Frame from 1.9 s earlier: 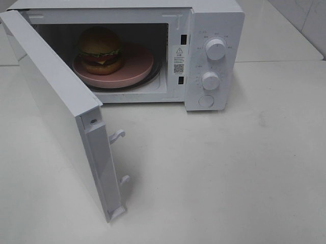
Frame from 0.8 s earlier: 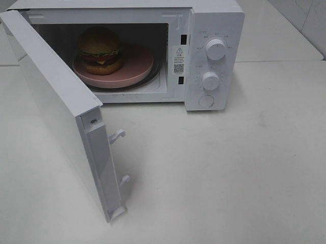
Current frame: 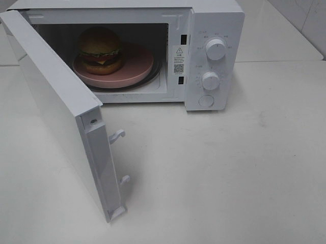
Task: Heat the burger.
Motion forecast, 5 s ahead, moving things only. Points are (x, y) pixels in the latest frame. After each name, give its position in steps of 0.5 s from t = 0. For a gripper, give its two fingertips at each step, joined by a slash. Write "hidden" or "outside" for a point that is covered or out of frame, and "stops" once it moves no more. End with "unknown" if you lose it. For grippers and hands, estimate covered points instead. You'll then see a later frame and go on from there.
white microwave door: (64, 110) (64, 110) (64, 110) (64, 110) (64, 110) (64, 110) (64, 110) (78, 101) (97, 83) (103, 69) (105, 63)
left gripper: outside outside outside outside outside outside (24, 91)/(27, 96) (51, 89)/(53, 93) (88, 77)/(91, 80) (119, 57)/(122, 59) (144, 51)/(147, 52)

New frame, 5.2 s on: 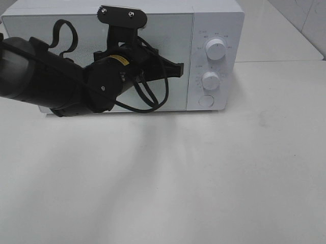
left gripper: (153, 51)/(156, 53) (149, 52)/(153, 54) (180, 94)/(181, 98) (172, 160)/(169, 167) (102, 156)/(97, 164) (54, 135)/(49, 142) outside outside outside outside outside

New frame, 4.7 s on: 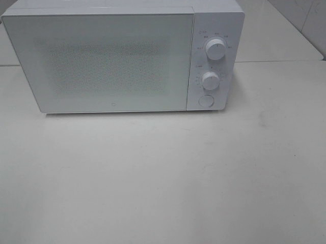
right gripper: outside outside outside outside outside outside (312, 37)/(314, 30) (301, 38)/(304, 32) (279, 50)/(284, 46) (248, 68)/(260, 69) (221, 81)/(241, 83)

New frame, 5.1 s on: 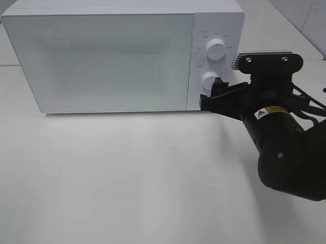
right gripper: (217, 81)/(238, 83) (202, 80)/(228, 81) (195, 78)/(223, 78) (194, 77)/(223, 77) (200, 78)/(220, 78) (203, 77)/(218, 81) (204, 75)/(218, 84) (207, 73)/(214, 88) (211, 73)/(210, 89) (213, 73)/(208, 89) (214, 73)/(207, 89)

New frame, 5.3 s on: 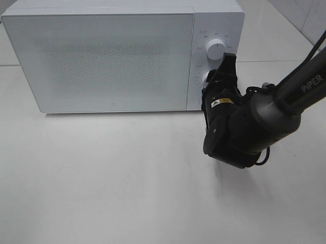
right gripper: (214, 73)/(207, 89) (213, 75)/(204, 92) (212, 76)/(201, 94) (216, 84)/(205, 99) (240, 113)/(233, 115) (260, 137)/(256, 128) outside outside outside outside outside

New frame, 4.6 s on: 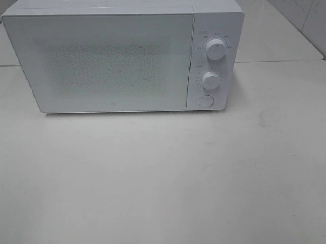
right gripper: outside outside outside (323, 39)/(325, 29) (302, 52)/(305, 44) (281, 65)/(285, 58) (256, 79)/(260, 75) (228, 94)/(232, 92) (212, 104)/(216, 103) (213, 106)/(217, 105) (209, 110)/(213, 109)

